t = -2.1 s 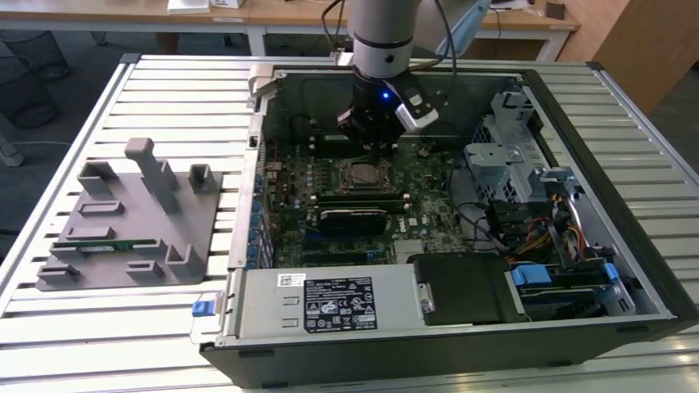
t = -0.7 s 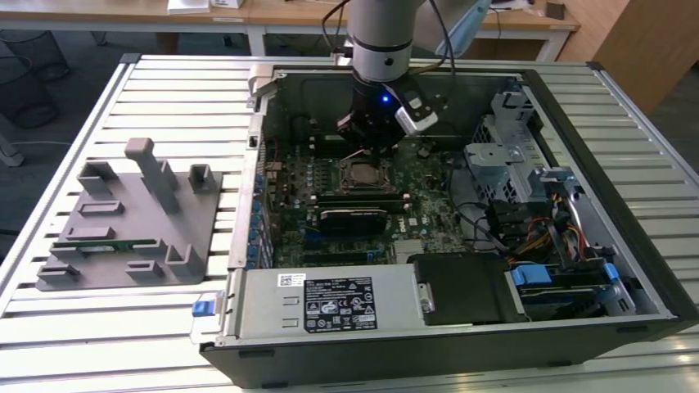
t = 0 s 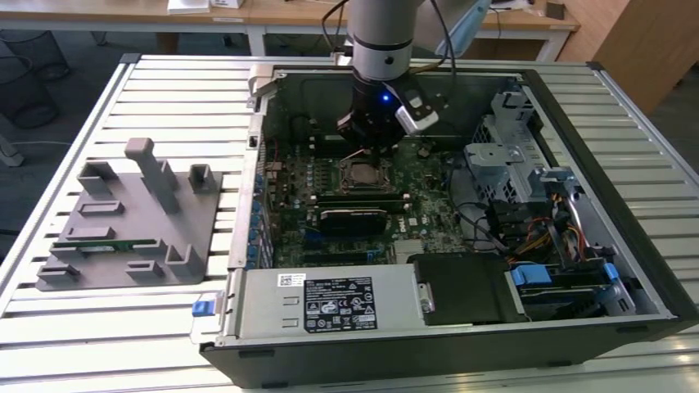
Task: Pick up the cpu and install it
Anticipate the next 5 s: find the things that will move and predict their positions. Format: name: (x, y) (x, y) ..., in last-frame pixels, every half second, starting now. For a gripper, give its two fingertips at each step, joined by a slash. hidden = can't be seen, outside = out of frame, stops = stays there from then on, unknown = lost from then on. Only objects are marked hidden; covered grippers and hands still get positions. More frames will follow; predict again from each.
gripper: (372, 167)/(372, 167) (372, 167)/(372, 167) (371, 165)/(370, 165) (363, 166)/(363, 166) (357, 163)/(357, 163) (357, 159)/(357, 159) (358, 156)/(358, 156) (360, 153)/(360, 153) stops

